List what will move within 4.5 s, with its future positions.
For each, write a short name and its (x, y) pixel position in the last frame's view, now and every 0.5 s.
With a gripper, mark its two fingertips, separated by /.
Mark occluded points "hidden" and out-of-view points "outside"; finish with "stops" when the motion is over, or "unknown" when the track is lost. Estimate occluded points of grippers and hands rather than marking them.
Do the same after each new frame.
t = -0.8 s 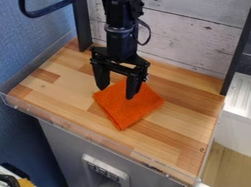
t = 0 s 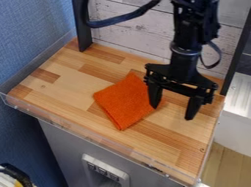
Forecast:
black robot gripper: (155, 108)/(189, 119) (159, 114)/(194, 125) (164, 120)/(199, 130) (165, 123)/(201, 133) (165, 126)/(200, 136) (163, 132)/(198, 143) (161, 138)/(196, 150) (160, 139)/(195, 151) (161, 134)/(197, 147) (165, 127)/(201, 140)

